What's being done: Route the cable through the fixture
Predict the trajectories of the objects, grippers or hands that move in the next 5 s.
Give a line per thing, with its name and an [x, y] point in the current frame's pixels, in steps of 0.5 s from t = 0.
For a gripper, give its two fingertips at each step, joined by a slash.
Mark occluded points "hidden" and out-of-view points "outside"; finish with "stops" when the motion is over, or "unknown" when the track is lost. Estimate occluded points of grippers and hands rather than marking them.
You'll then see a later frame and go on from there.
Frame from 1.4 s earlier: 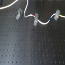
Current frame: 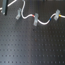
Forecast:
white cable with colored bands: [29, 16] [28, 15] [28, 15] [28, 15] [28, 15] [28, 15] [28, 15] [28, 15] [27, 15] [29, 14] [30, 14]
robot gripper: [23, 1]/[24, 1] outside outside outside outside outside outside outside outside outside [18, 8]/[19, 8]

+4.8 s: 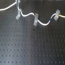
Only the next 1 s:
robot gripper: [17, 7]/[19, 7] [19, 9]/[20, 8] [20, 6]/[21, 5]

